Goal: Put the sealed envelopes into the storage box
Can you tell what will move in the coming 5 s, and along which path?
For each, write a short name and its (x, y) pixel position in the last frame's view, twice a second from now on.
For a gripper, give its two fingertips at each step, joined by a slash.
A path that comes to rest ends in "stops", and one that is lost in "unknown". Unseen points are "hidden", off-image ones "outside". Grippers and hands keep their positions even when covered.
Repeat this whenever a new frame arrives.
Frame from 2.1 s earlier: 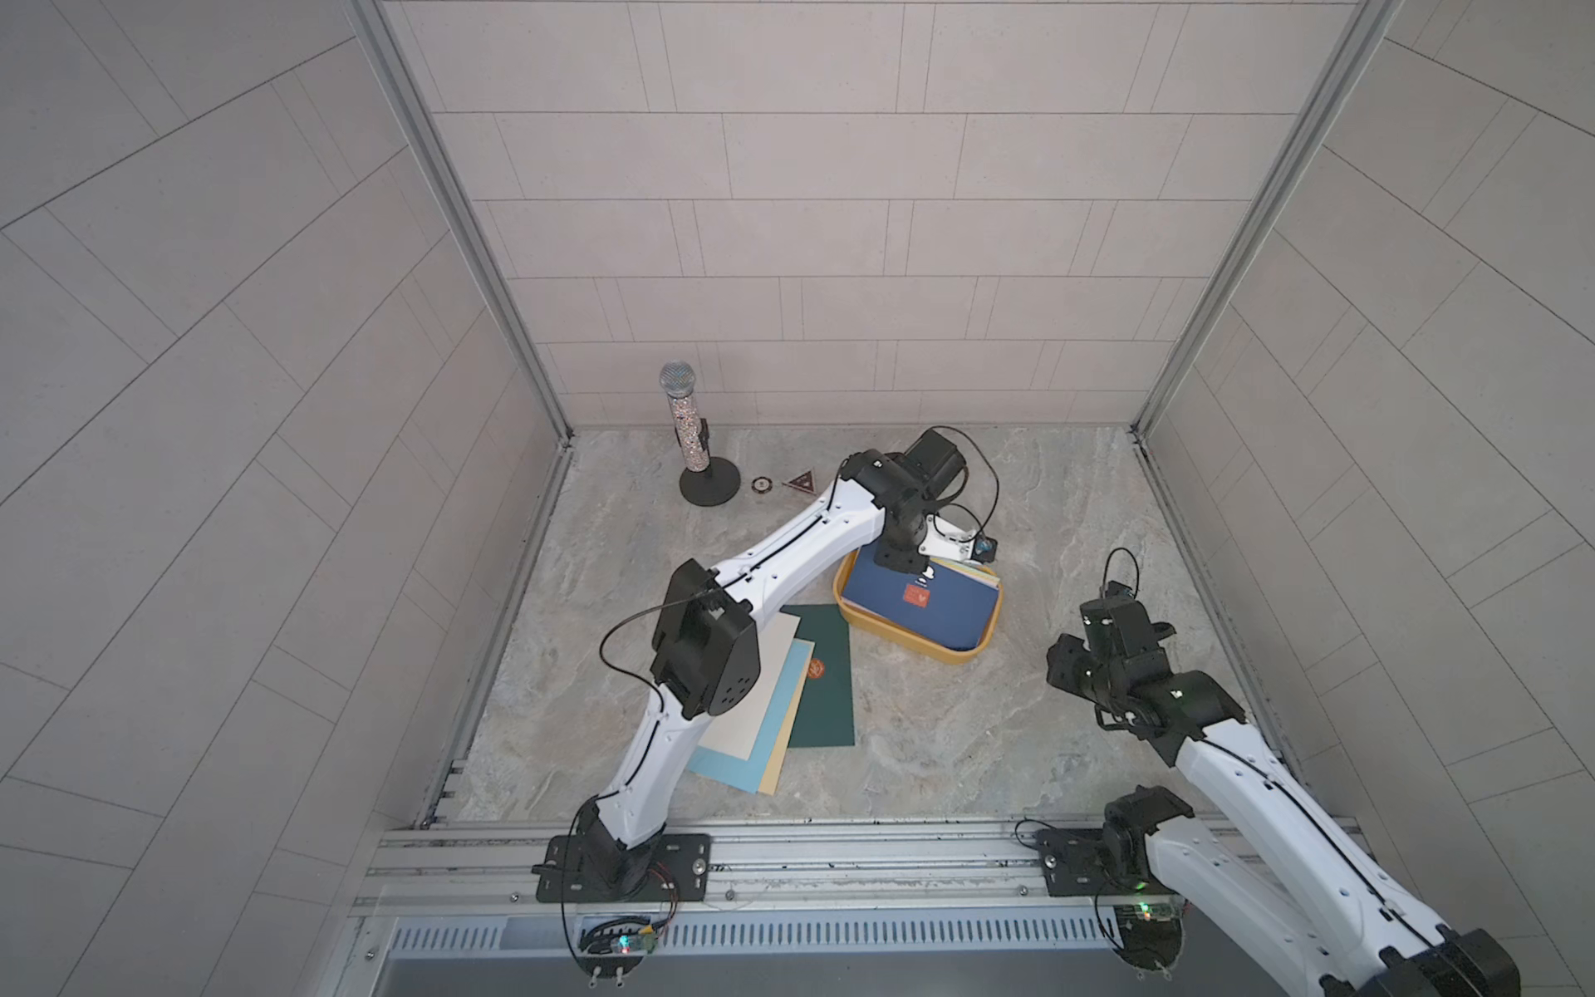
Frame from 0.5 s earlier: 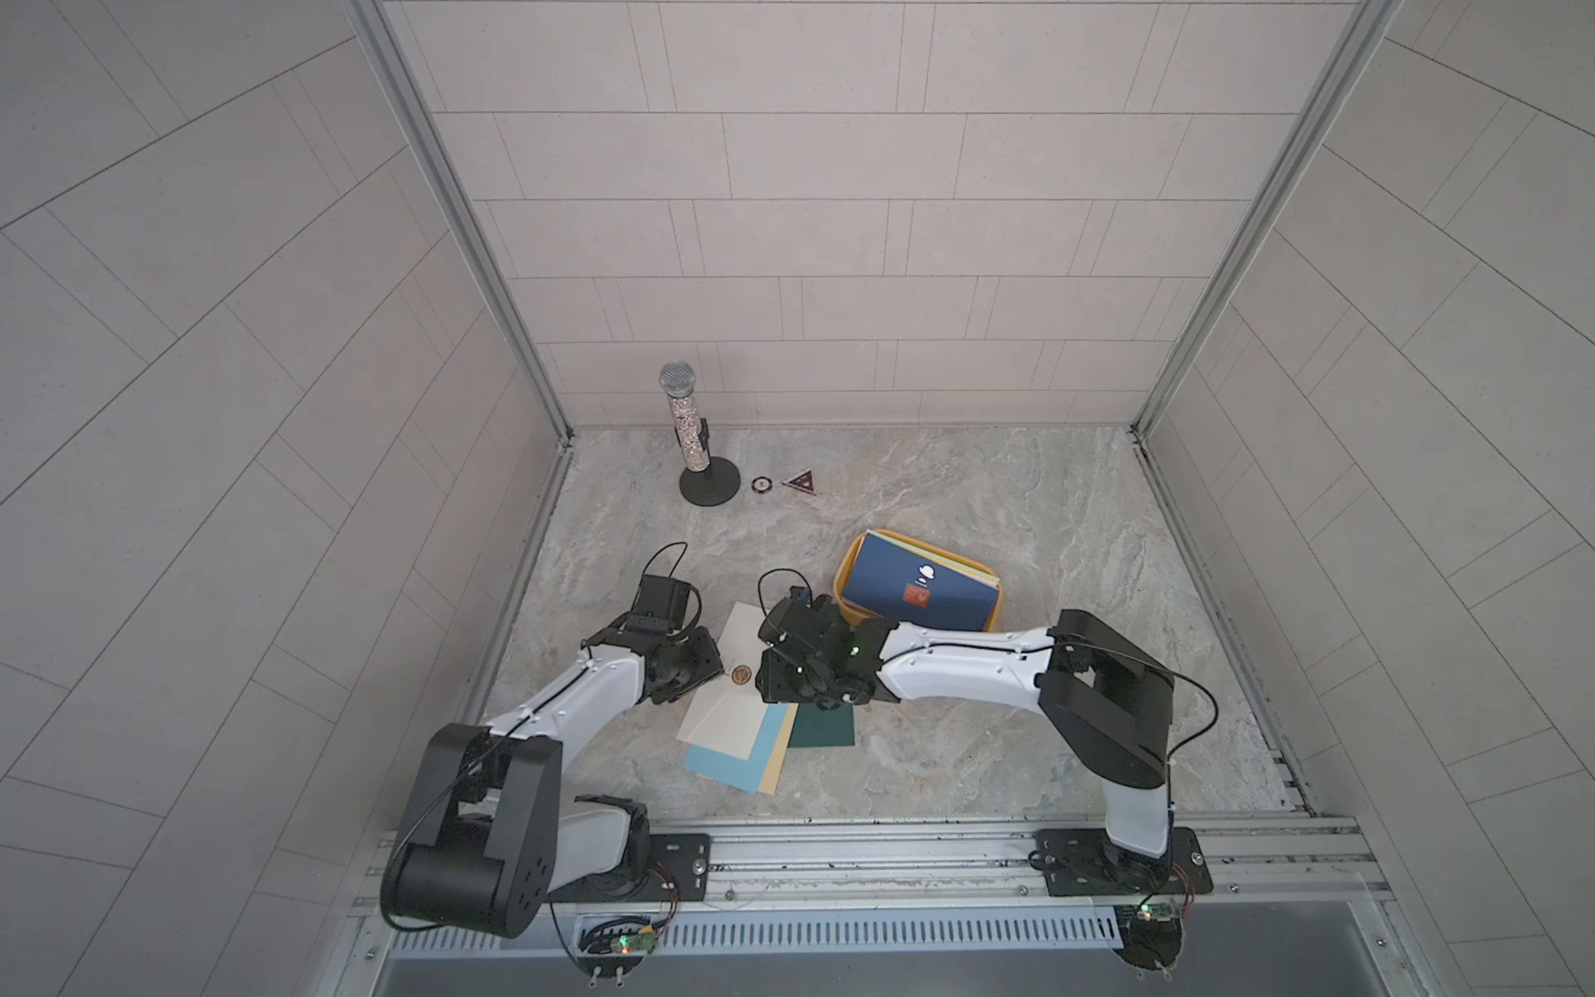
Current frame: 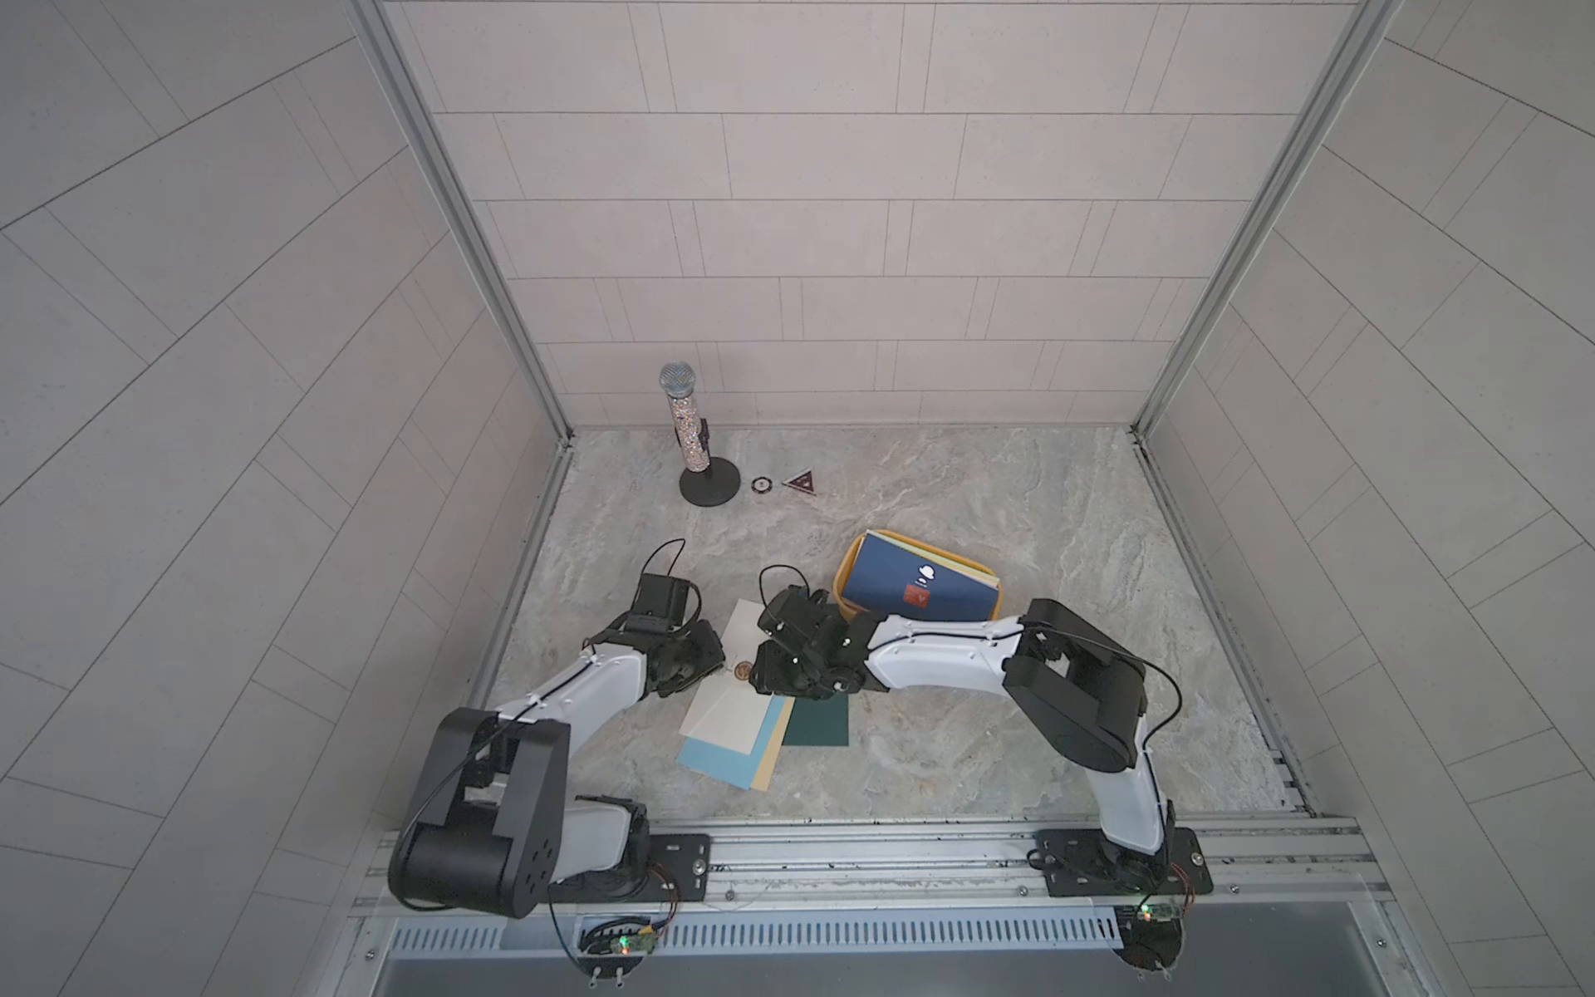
white envelope with wax seal: (740, 675) (748, 658) (778, 629) (809, 599) (808, 603) (803, 609) (840, 601) (887, 590) (935, 578) (919, 595) (916, 596)
left gripper: (725, 658)/(720, 668) (738, 643)/(733, 653) (754, 616)/(745, 628) (769, 589)/(758, 603) (791, 596)/(780, 608) (792, 608)/(786, 614) (825, 602)/(820, 605) (866, 591)/(860, 592) (907, 581)/(900, 578) (909, 586)/(900, 583) (912, 565)/(899, 568)
right gripper: (750, 673)/(758, 685) (745, 656)/(753, 665) (776, 635)/(781, 644) (806, 615)/(809, 622) (807, 618)/(810, 627) (805, 618)/(810, 632) (871, 622)/(876, 646) (954, 628)/(959, 662) (1037, 633)/(1042, 678) stops

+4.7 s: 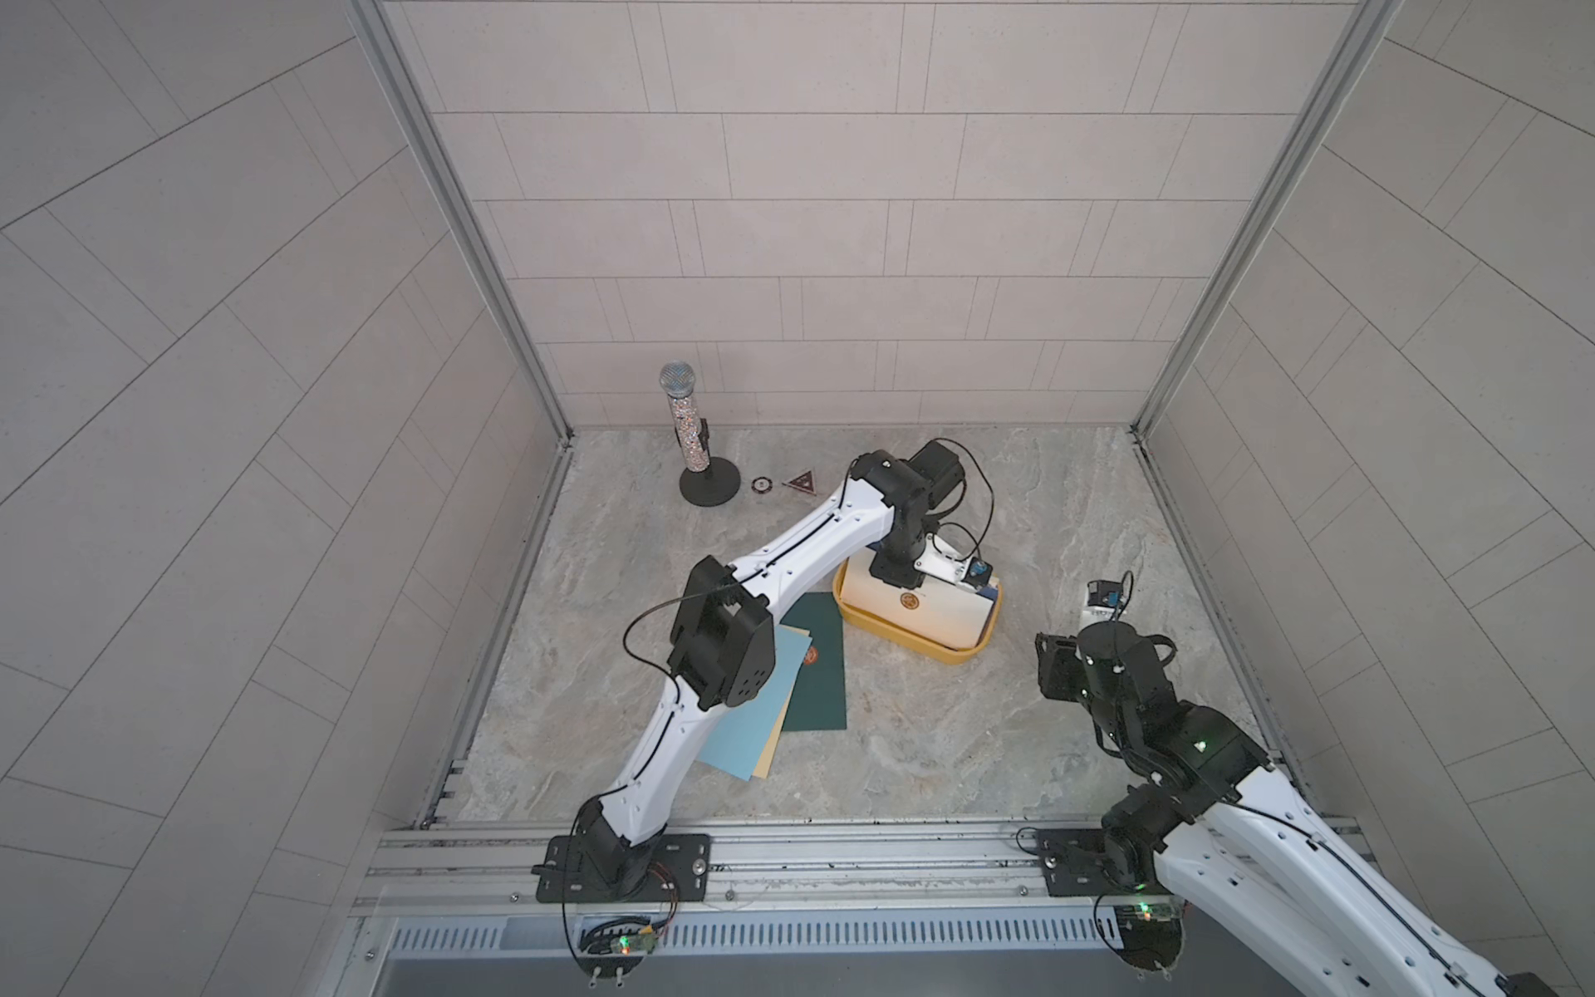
left gripper: (912, 586)/(902, 583) (912, 551)/(897, 558) (852, 596)/(840, 604) (791, 641)/(783, 650) (730, 685)/(725, 695) (733, 685)/(728, 695) (735, 683)/(730, 693) (739, 679)/(734, 689) (747, 673)/(742, 684) stops
right gripper: (1039, 641)/(1044, 685) (1029, 641)/(1034, 680) (939, 661)/(944, 692) (848, 680)/(853, 704) (758, 700)/(763, 715) (748, 695)/(755, 708) (758, 693)/(765, 705) (760, 685)/(767, 697) (764, 678)/(773, 690) (782, 666)/(790, 678) (788, 667)/(795, 679)

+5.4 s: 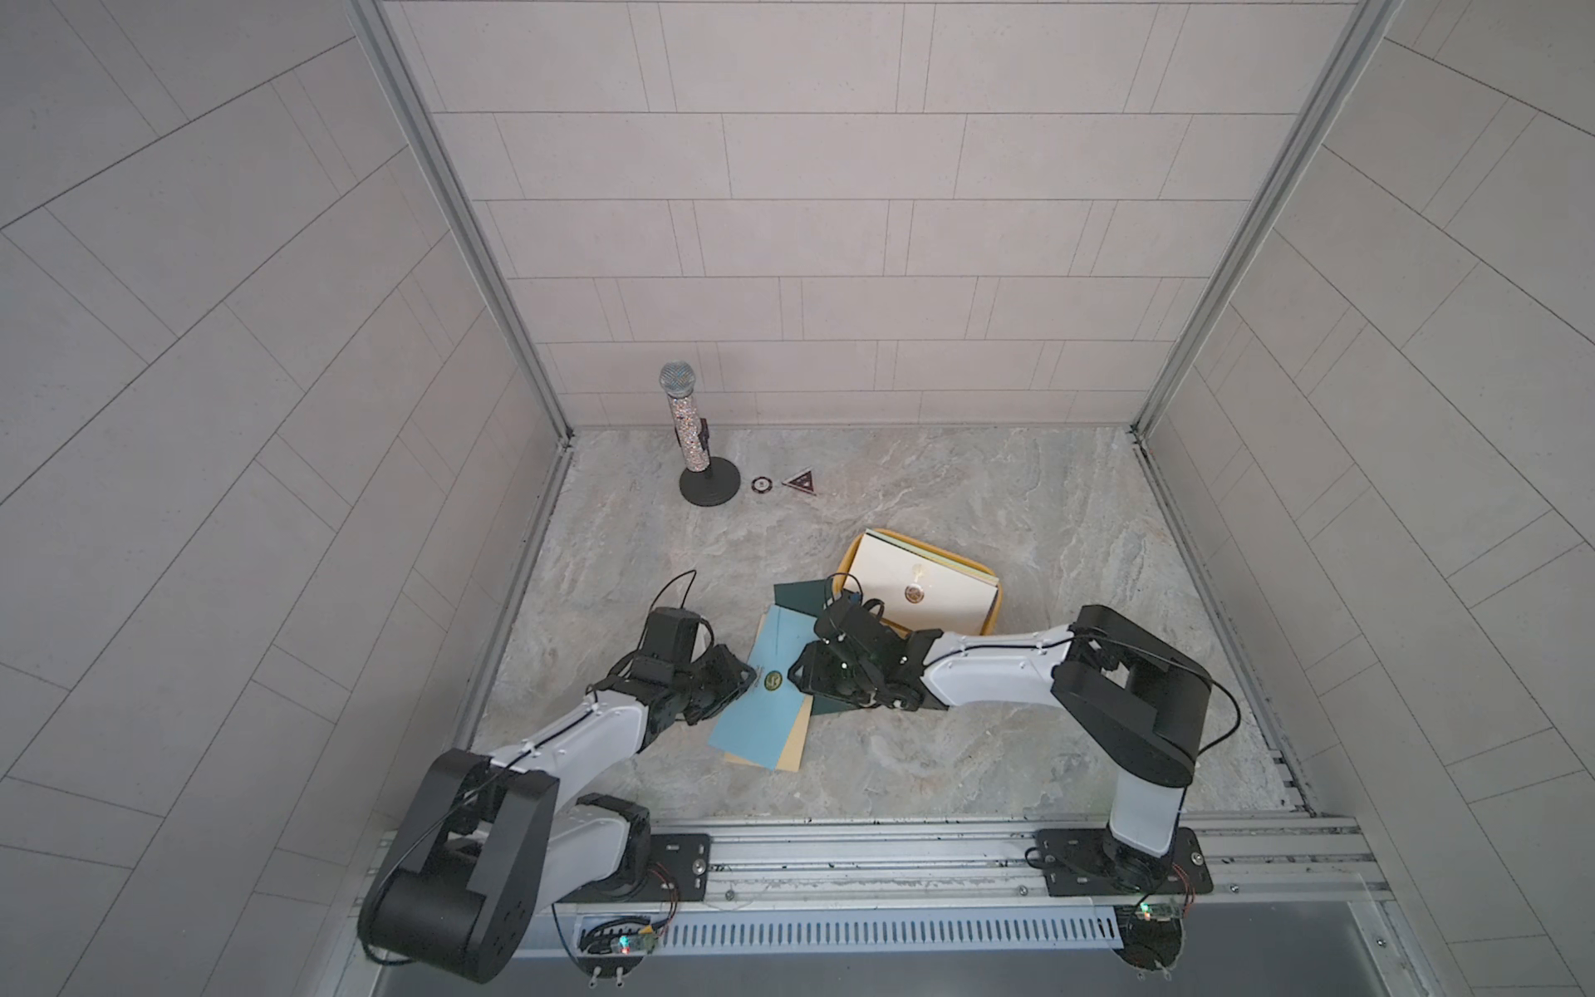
light blue envelope with gold seal: (770, 683) (775, 680) (778, 675) (801, 629) (810, 623) (800, 600) (867, 575) (921, 579) (925, 592) stops
left gripper: (758, 670)/(753, 680) (765, 673)/(760, 683) (765, 673)/(760, 683) (779, 626)/(771, 637) (795, 623)/(790, 631) (784, 603)/(780, 608) (829, 580)/(823, 583) (883, 580)/(876, 579) (903, 591)/(895, 589) (909, 583)/(897, 583) (858, 612)/(848, 620)
right gripper: (788, 670)/(795, 683) (778, 670)/(785, 683) (785, 665)/(790, 675) (809, 622)/(812, 629) (825, 616)/(827, 623) (912, 618)/(925, 646) (987, 624)/(1000, 665) (1012, 626)/(1021, 672) (1012, 627)/(1020, 673) (1010, 630)/(1017, 673) (956, 642)/(966, 678)

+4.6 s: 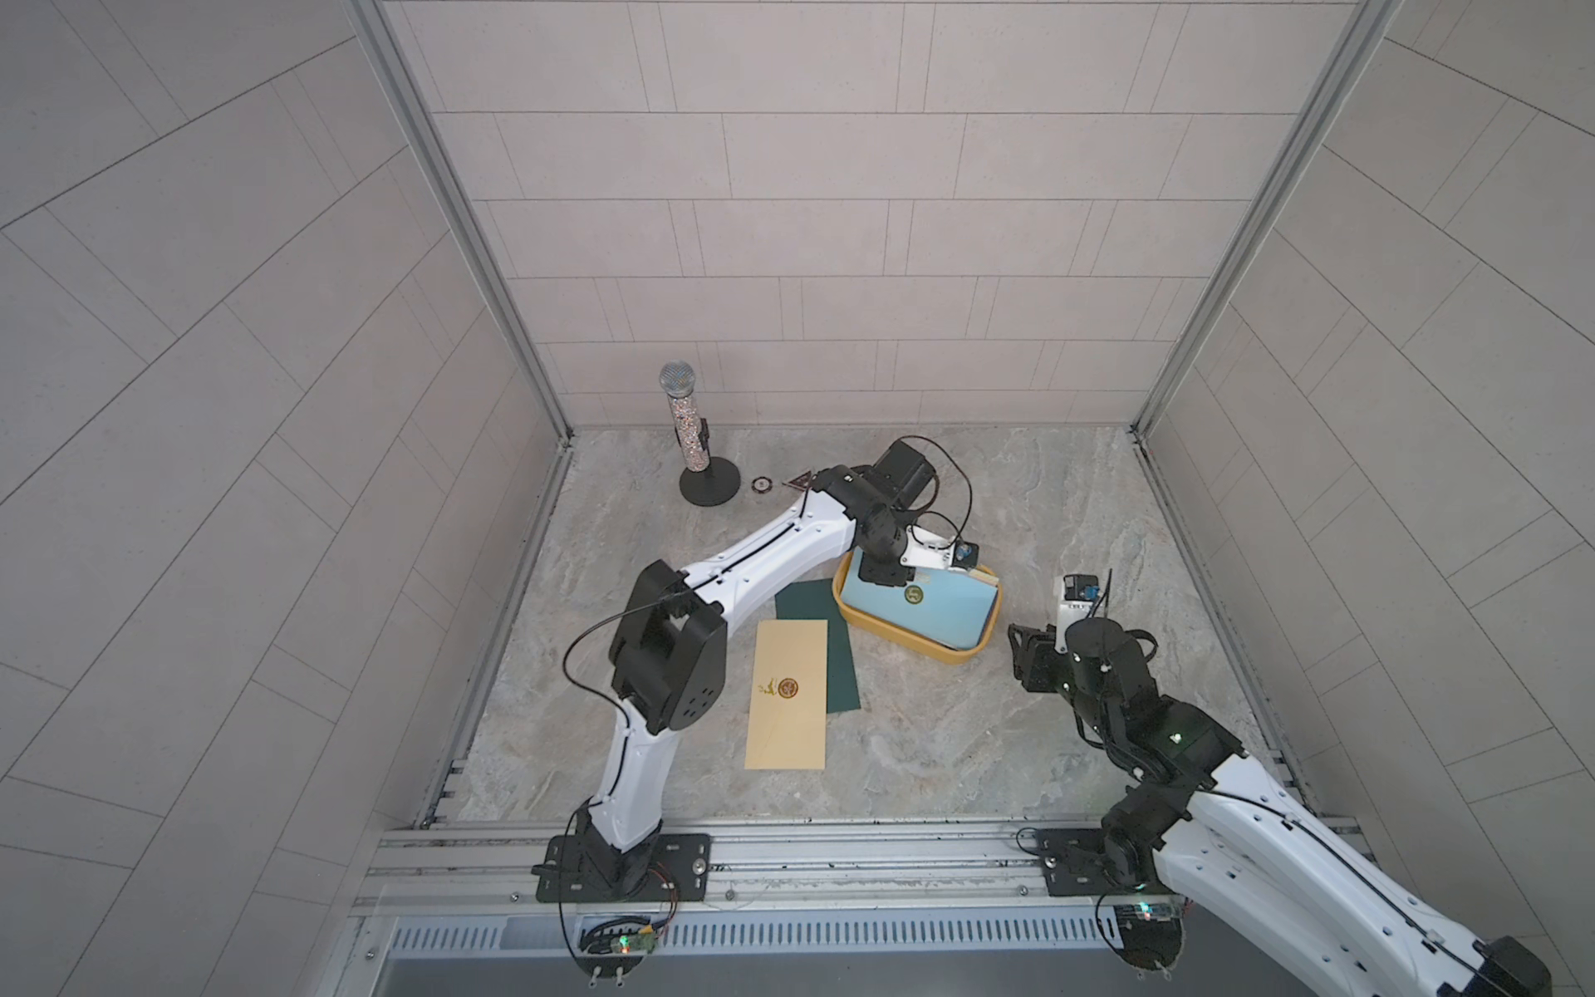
tan envelope with wax seal: (788, 693) (788, 693) (788, 693) (790, 691) (793, 688) (791, 681) (788, 678) (790, 670) (799, 672) (815, 662) (831, 636)
left gripper: (910, 581)/(897, 581) (845, 620)/(836, 629) (781, 660)/(775, 678) (775, 677)/(769, 693) (785, 688)/(778, 700) (787, 679)/(780, 694) (788, 676)/(780, 691) (792, 671)/(782, 688) (794, 673)/(785, 689) (794, 670)/(785, 687) (802, 652)/(792, 667)
right gripper: (1009, 631)/(1017, 673) (942, 645)/(953, 679) (876, 660)/(890, 684) (835, 669)/(846, 687) (800, 675)/(807, 688) (798, 663)/(807, 673) (800, 653)/(809, 663) (792, 641)/(802, 651) (799, 656)/(808, 666) (816, 660)/(823, 669) (839, 642)/(844, 650)

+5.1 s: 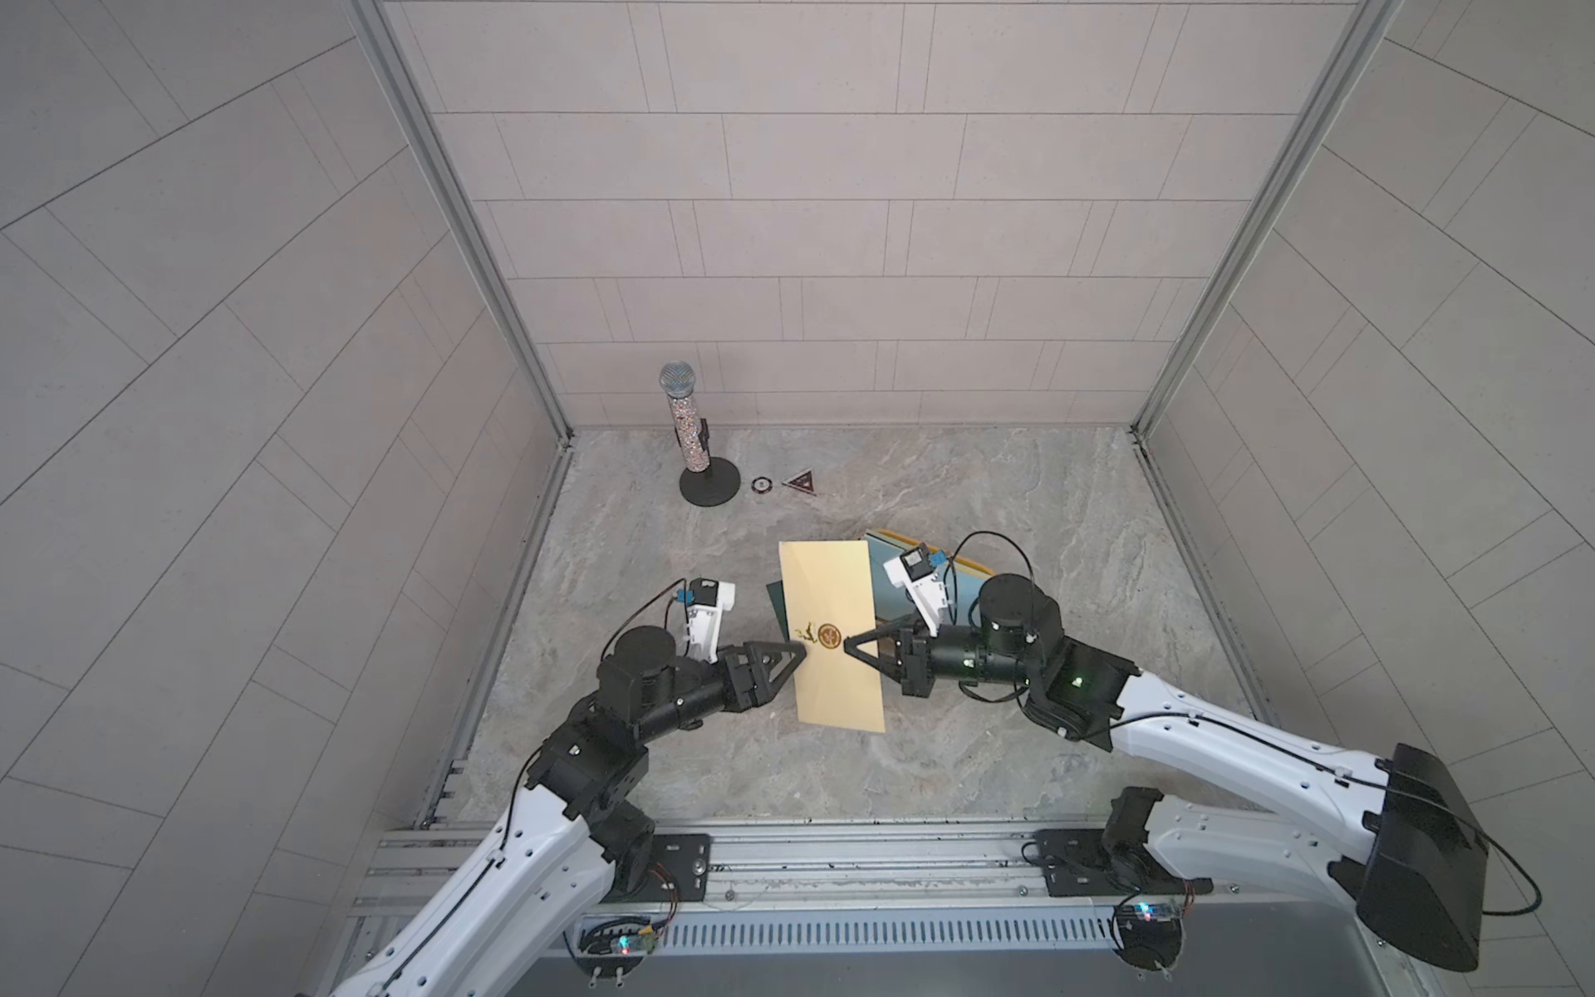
tan envelope with wax seal: (832, 636) (811, 646) (798, 597) (822, 566) (868, 575) (913, 584) stops
left gripper: (807, 648)/(797, 661) (804, 646)/(797, 653) (799, 596)/(793, 603) (821, 568)/(813, 573) (860, 576)/(851, 578) (899, 584)/(890, 582) (886, 561)/(873, 570) (860, 531)/(842, 553) (805, 597)/(794, 620) (750, 664)/(745, 686) (726, 692)/(725, 714)
right gripper: (842, 643)/(847, 651) (832, 652)/(837, 663) (922, 636)/(930, 661) (992, 628)/(1001, 661) (1004, 637)/(1013, 671) (1017, 646)/(1025, 681) (1014, 648)/(1022, 682) (1007, 648)/(1017, 680) (925, 650)/(936, 673) (843, 652)/(855, 666) (786, 684)/(800, 695)

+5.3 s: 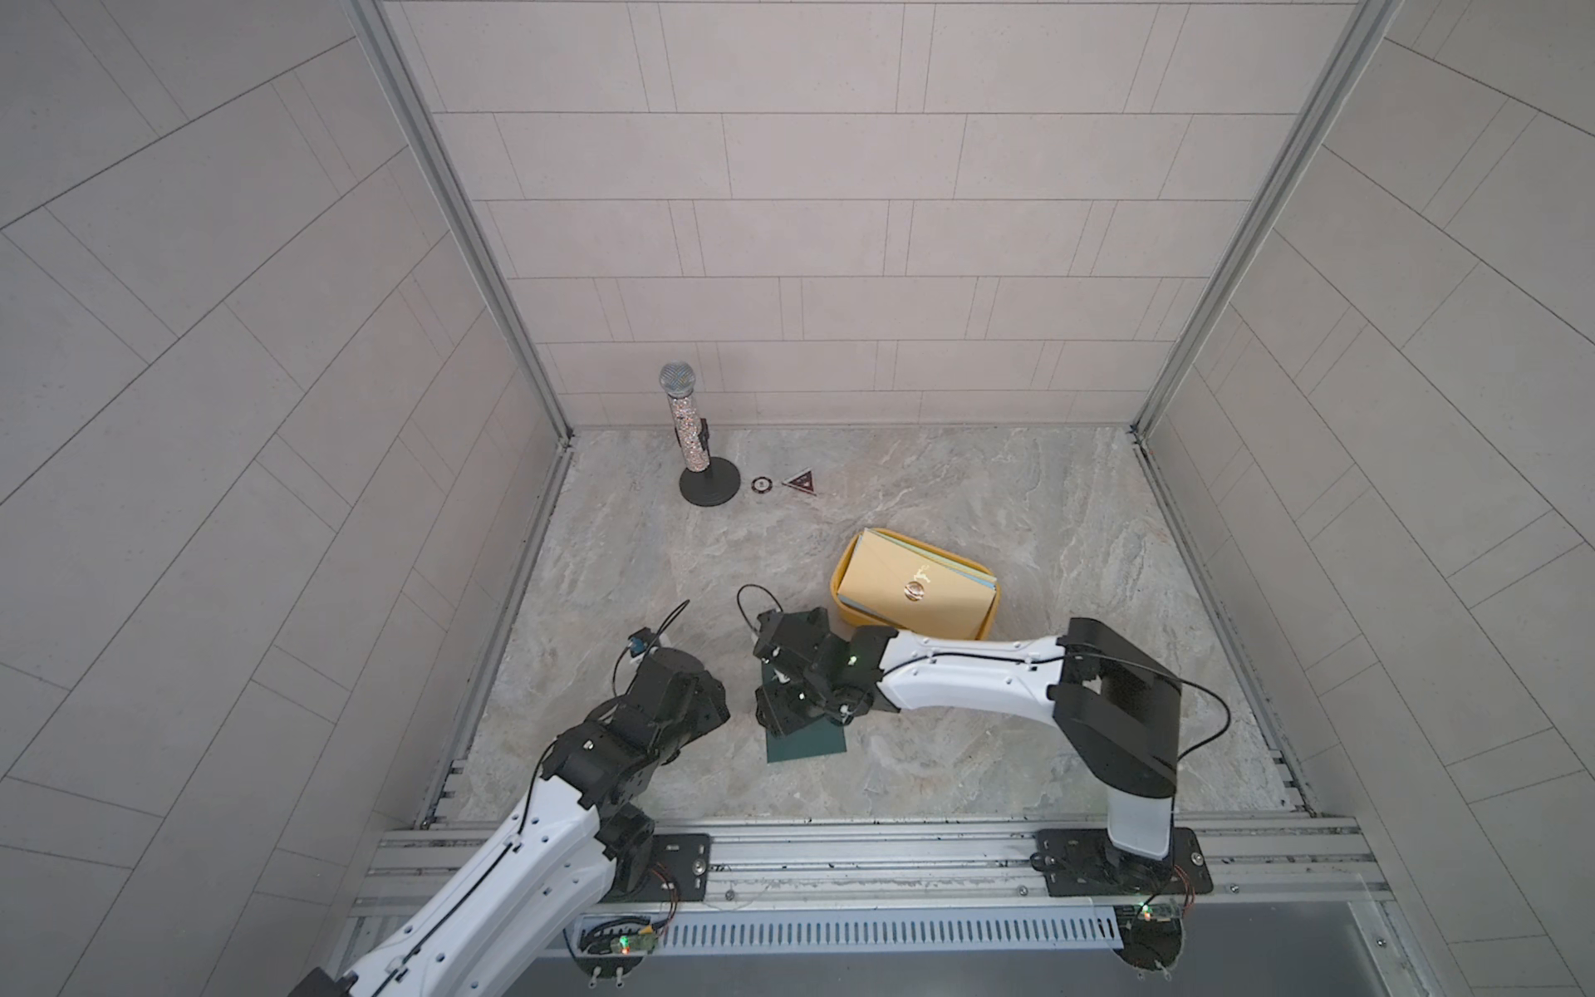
dark green envelope with red seal: (800, 683) (800, 683) (798, 681) (793, 675) (818, 683) (828, 688) stops
left gripper: (725, 693)/(725, 715) (765, 688)/(761, 706) (790, 676)/(781, 691) (794, 671)/(784, 686) (787, 680)/(779, 697) (799, 659)/(791, 674) (817, 629)/(807, 641) (808, 621)/(798, 632) (786, 632)/(776, 644) (805, 622)/(795, 632) (817, 616)/(807, 626)
right gripper: (763, 715)/(778, 728) (810, 662)/(819, 677) (808, 671)/(815, 683) (796, 659)/(805, 669) (797, 652)/(807, 662) (832, 673)/(843, 686) (876, 701)/(888, 718) (898, 731)/(910, 750) (889, 746)/(899, 764) (880, 736)/(892, 754) (875, 730)/(887, 748)

